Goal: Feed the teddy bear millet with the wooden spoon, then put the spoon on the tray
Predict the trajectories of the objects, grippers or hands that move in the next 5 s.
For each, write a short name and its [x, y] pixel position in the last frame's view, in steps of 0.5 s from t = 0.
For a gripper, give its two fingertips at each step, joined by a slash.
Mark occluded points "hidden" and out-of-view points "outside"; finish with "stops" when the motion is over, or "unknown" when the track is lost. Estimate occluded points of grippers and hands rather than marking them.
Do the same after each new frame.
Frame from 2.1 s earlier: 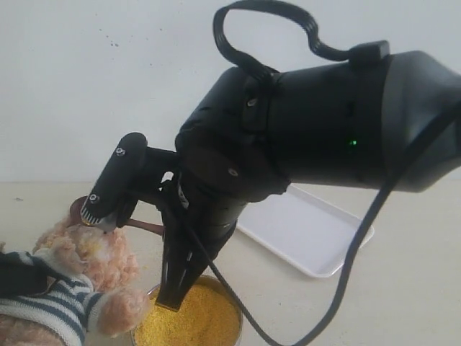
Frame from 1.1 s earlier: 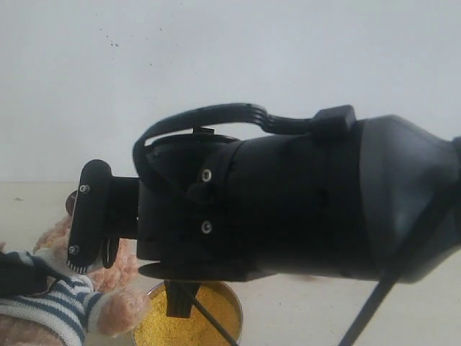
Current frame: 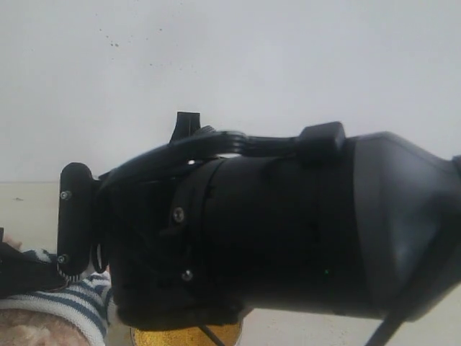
wooden spoon: hidden [150, 191] [187, 189] [243, 223] [234, 296] [244, 316] [254, 300] [257, 297] [258, 298] [255, 299] [238, 302]
teddy bear in striped sweater: [63, 285] [63, 284] [65, 278] [65, 271] [63, 267] stops
robot's left gripper: [54, 298]/[66, 280] [54, 296]/[67, 278] [55, 284]/[67, 266] [46, 274]/[59, 256] stops
robot's right gripper: [186, 208]/[187, 192] [192, 207]/[192, 191] [212, 186]/[216, 171] [297, 253]/[303, 240] [277, 301]/[276, 283] [272, 331]/[271, 314] [281, 305]/[280, 288] [296, 303]/[295, 287] [310, 311]/[308, 294] [302, 323]/[303, 306] [290, 321]/[290, 304]

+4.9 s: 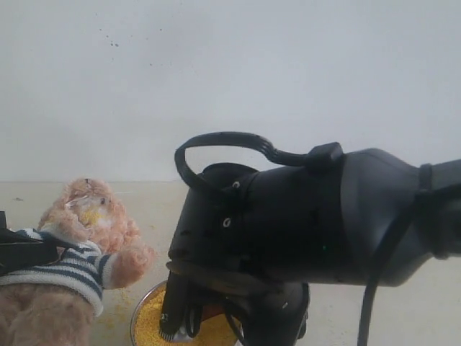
wooden spoon: [238, 303] [238, 297] [265, 293] [257, 276] [250, 272] [269, 262] [233, 247] [158, 220] [148, 247] [134, 263] [138, 255]
teddy bear in striped sweater: [63, 267] [63, 268] [63, 269] [63, 269] [64, 278] [73, 297] [75, 301] stops
robot's left gripper: [46, 271]/[60, 254] [46, 271]/[59, 254] [46, 272]/[59, 255] [46, 272]/[59, 255] [43, 285]/[58, 268] [47, 319]/[62, 300] [48, 325]/[62, 304] stops
robot's right gripper: [289, 322]/[290, 304] [291, 316]/[292, 298] [311, 310]/[313, 294] [297, 299]/[301, 284] [303, 296]/[308, 282] [317, 291]/[323, 278] [276, 277]/[283, 264] [205, 255]/[212, 241] [197, 274]/[205, 260] [176, 279]/[181, 263] [195, 270]/[197, 254]

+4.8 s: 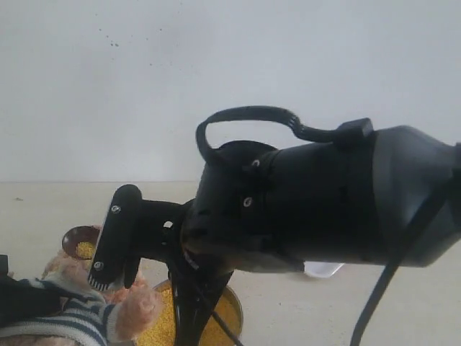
wooden spoon: [137, 259] [140, 248] [139, 241] [134, 239] [129, 237] [128, 234] [132, 233] [180, 173] [306, 154] [305, 141] [291, 167]
teddy bear in striped sweater: [75, 301] [75, 301] [75, 301] [75, 301] [75, 301] [75, 301] [75, 301] [75, 298] [65, 281] [66, 266] [69, 261]
robot's left gripper: [47, 324]/[62, 303] [47, 325]/[62, 304] [47, 325]/[62, 304] [48, 325]/[62, 304] [48, 325]/[62, 304] [48, 325]/[62, 304] [48, 325]/[62, 304] [49, 320]/[63, 299] [48, 295]/[60, 274] [53, 275]/[64, 255] [59, 264]/[67, 243]
robot's right gripper: [190, 271]/[194, 255] [185, 267]/[188, 251] [197, 257]/[199, 241] [207, 249]/[208, 234] [181, 256]/[181, 240] [187, 247]/[187, 231] [193, 248]/[193, 232] [220, 209]/[228, 195] [334, 177]/[345, 173] [335, 173]/[345, 168] [308, 205]/[316, 200]

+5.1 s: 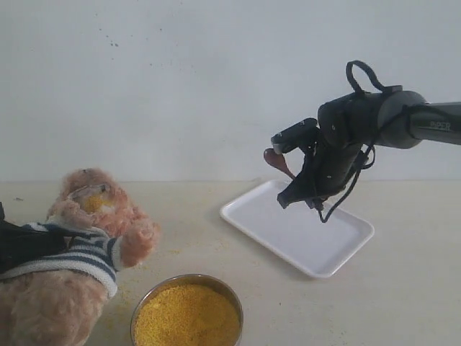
wooden spoon: [290, 174] [296, 216] [295, 219] stops
robot's right gripper: [311, 205]/[319, 200] [317, 243]/[325, 239] [311, 242]/[322, 237] [308, 221]/[327, 215] [372, 163]/[372, 163] [460, 201]/[460, 201] outside outside outside outside outside

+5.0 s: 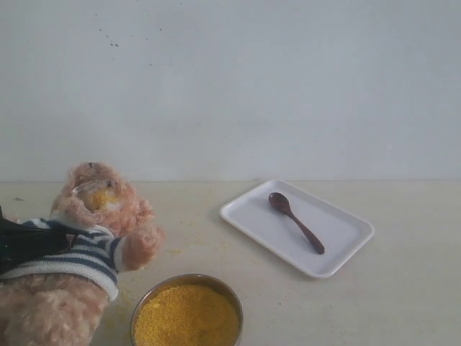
teddy bear in striped sweater: [71, 259] [64, 265] [61, 272] [59, 280] [58, 288] stops
robot's left gripper: [62, 259]/[70, 242] [46, 266]/[60, 253] [43, 268]/[57, 256] [32, 275]/[49, 263] [16, 285]/[54, 259] [15, 261]/[59, 230] outside outside outside outside outside

